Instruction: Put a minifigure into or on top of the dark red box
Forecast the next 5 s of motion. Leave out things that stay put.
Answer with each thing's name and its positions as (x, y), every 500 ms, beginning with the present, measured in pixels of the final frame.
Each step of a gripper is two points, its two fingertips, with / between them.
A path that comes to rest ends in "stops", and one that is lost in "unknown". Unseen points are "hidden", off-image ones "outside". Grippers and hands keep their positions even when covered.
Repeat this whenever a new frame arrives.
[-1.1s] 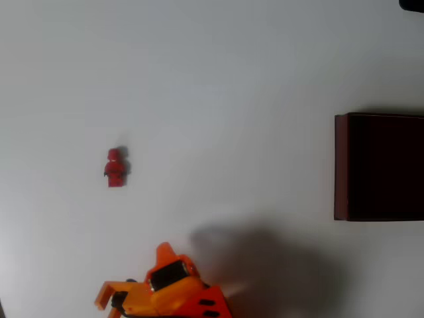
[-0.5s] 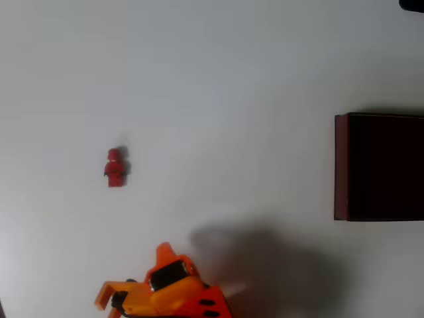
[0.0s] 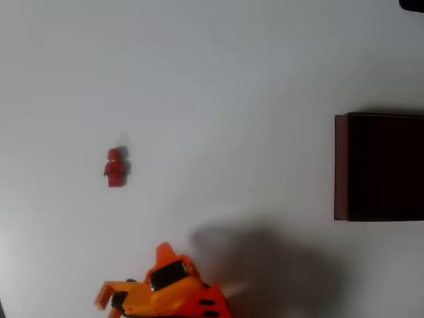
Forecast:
gripper: (166, 247)/(166, 247) (166, 247)/(166, 247) (177, 242)/(178, 236) (169, 255)/(192, 250) (154, 261)/(179, 263) (138, 250)/(164, 254) (118, 226)/(143, 230) (108, 207)/(131, 207) (103, 191)/(126, 191) (105, 189)/(126, 189) (104, 187)/(124, 187)

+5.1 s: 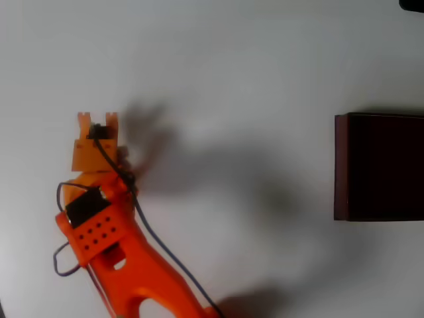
red minifigure: hidden hidden hidden hidden (327, 216) hidden hidden (392, 160) stops
gripper: (104, 187)/(123, 187) (103, 180)/(120, 180) (105, 176)/(112, 175) (180, 183)/(188, 180) (325, 204)/(333, 202) (382, 177)/(390, 175) (364, 182)/(389, 176) (248, 195)/(249, 194) (182, 240)/(182, 240) (166, 247)/(166, 247) (155, 252)/(155, 252)

